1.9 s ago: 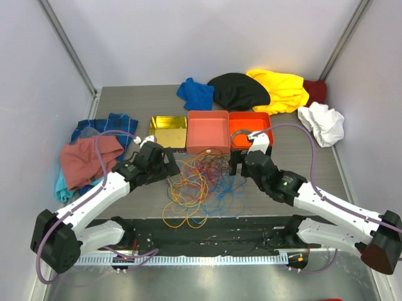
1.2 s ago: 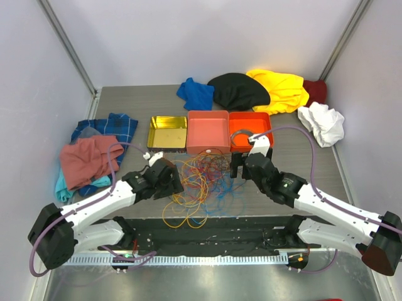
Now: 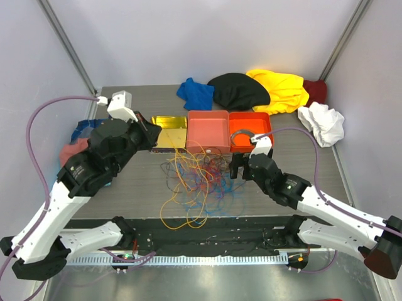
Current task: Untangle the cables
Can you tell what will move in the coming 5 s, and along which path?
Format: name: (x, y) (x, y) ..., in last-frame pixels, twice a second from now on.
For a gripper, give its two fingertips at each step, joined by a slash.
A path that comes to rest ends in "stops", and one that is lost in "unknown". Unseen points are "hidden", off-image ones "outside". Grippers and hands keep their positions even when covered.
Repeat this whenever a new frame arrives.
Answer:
thin orange cable: (182, 157) (180, 153) (181, 153) (183, 154) (169, 151) (140, 142) (157, 128) (181, 119) (187, 112) (194, 109) (200, 109)
thin orange cable: (185, 171) (178, 165) (176, 165) (177, 168) (176, 173) (172, 183) (168, 185) stops
robot's left gripper: (160, 126)/(160, 126) (164, 119)/(164, 119) (169, 123)/(169, 123) (172, 127)/(173, 127) (152, 113)/(152, 113) (127, 97)/(127, 97) (127, 84)/(127, 84) (169, 78)/(169, 78) (165, 64)/(165, 64) (186, 68)/(186, 68) (187, 72)/(187, 72)
robot's right gripper: (231, 165)/(253, 162) (207, 156)/(225, 150) (188, 143)/(205, 135) (170, 137)/(185, 129) (188, 153)/(200, 149) (222, 163)/(223, 163) (216, 165)/(229, 161) (225, 156)/(238, 153) (233, 154)/(247, 151) (235, 154)/(250, 151) (236, 154)/(251, 151)

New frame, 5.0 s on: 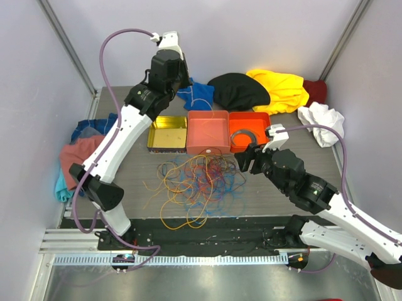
thin orange cable: (200, 109) (192, 113) (212, 121) (216, 135) (221, 142) (227, 146) stops
robot's left gripper: (187, 72)/(187, 72) (181, 77)/(181, 77) (202, 99)/(202, 99) (198, 114)/(214, 112) (189, 102)/(208, 100) (178, 124)/(197, 123) (170, 148)/(188, 144) (167, 155)/(184, 151) (168, 158)/(185, 154) (170, 159)/(186, 155) (172, 161)/(188, 157)
robot's right gripper: (236, 154)/(251, 151) (236, 155)/(251, 152) (237, 157)/(252, 154) (237, 157)/(252, 154) (235, 158)/(249, 155) (237, 155)/(252, 154) (237, 151)/(249, 152) (235, 153)/(243, 155) (236, 157)/(245, 160) (238, 156)/(243, 158) (239, 155)/(244, 157)

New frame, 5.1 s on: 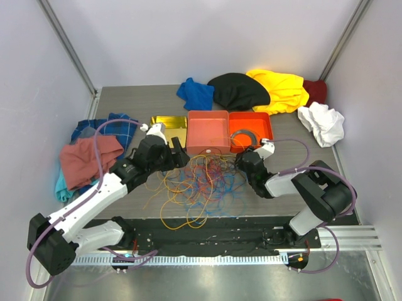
thin orange cable: (229, 146) (226, 140) (222, 127) (208, 121) (205, 123) (206, 127) stops
robot's left gripper: (172, 161)/(189, 158) (174, 163)/(191, 160) (175, 163)/(192, 160) (171, 162)/(188, 158) (169, 162)/(185, 158) (168, 162)/(185, 157) (166, 168)/(182, 163) (170, 180)/(183, 175) (169, 176)/(182, 171) (171, 184)/(183, 179) (173, 181)/(182, 177)
robot's right gripper: (239, 154)/(244, 157) (240, 156)/(240, 156) (234, 133)/(234, 133) (216, 126)/(216, 126) (216, 126)/(227, 126) (221, 120)/(236, 122) (232, 150)/(247, 150) (235, 161)/(249, 160) stops

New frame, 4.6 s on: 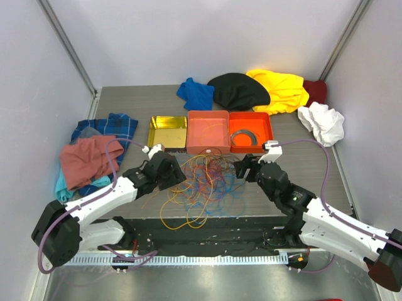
thin orange cable: (166, 185) (167, 183) (167, 158) (167, 115) (167, 72) (180, 78) (197, 100) (208, 115) (211, 121) (214, 128) (214, 130)
robot's left gripper: (172, 182)/(185, 177) (173, 178)/(179, 174) (167, 151)/(167, 151) (156, 92)/(156, 92) (153, 49)/(153, 49) (197, 81)/(197, 81) (202, 92)/(202, 92) (209, 111)/(209, 111) (210, 125)/(210, 125) (196, 124)/(209, 121) (176, 134)/(188, 131)
robot's right gripper: (235, 163)/(250, 162) (236, 164)/(251, 164) (237, 165)/(251, 165) (234, 166)/(247, 165) (227, 163)/(240, 161) (244, 160)/(257, 159) (249, 159)/(263, 159) stops

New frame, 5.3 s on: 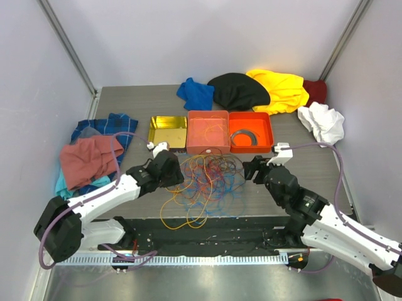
thick yellow cable: (188, 193) (188, 193) (188, 193) (188, 193) (188, 193) (188, 193) (188, 193) (187, 189) (185, 182) (186, 191) (187, 193)
thin black cable: (172, 176) (172, 176) (172, 176) (172, 176) (172, 176) (172, 176) (174, 173) (172, 162) (170, 148) (167, 170) (166, 176)
robot's left gripper: (172, 179)/(183, 177) (169, 185)/(179, 183) (167, 169)/(177, 166) (166, 172)/(177, 169) (165, 169)/(175, 166) (167, 173)/(173, 171) (173, 176)/(173, 176) (169, 156)/(169, 156) (165, 136)/(165, 136) (167, 178)/(171, 177) (166, 178)/(173, 177)

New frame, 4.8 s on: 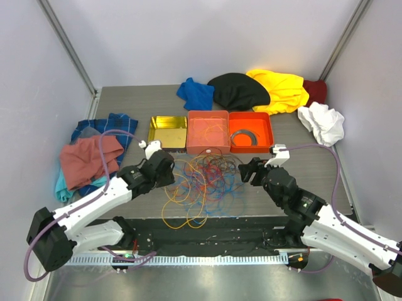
thick yellow cable: (187, 193) (187, 193) (187, 193) (187, 193) (187, 193) (187, 193) (186, 191) (186, 190) (190, 166) (189, 149) (193, 143)
robot's left gripper: (166, 178)/(173, 177) (168, 170)/(175, 168) (164, 171)/(172, 170) (162, 176)/(169, 175) (164, 175)/(167, 174) (162, 178)/(166, 177) (164, 178)/(165, 177) (167, 157)/(167, 157) (169, 102)/(170, 102) (174, 40)/(174, 40) (182, 17)/(182, 17)
robot's right gripper: (240, 165)/(254, 165) (239, 167)/(253, 167) (241, 167)/(255, 166) (241, 167)/(255, 167) (240, 168)/(255, 167) (240, 168)/(254, 167) (240, 168)/(255, 167) (240, 168)/(254, 167) (239, 163)/(253, 162) (241, 163)/(255, 162) (228, 165)/(242, 162)

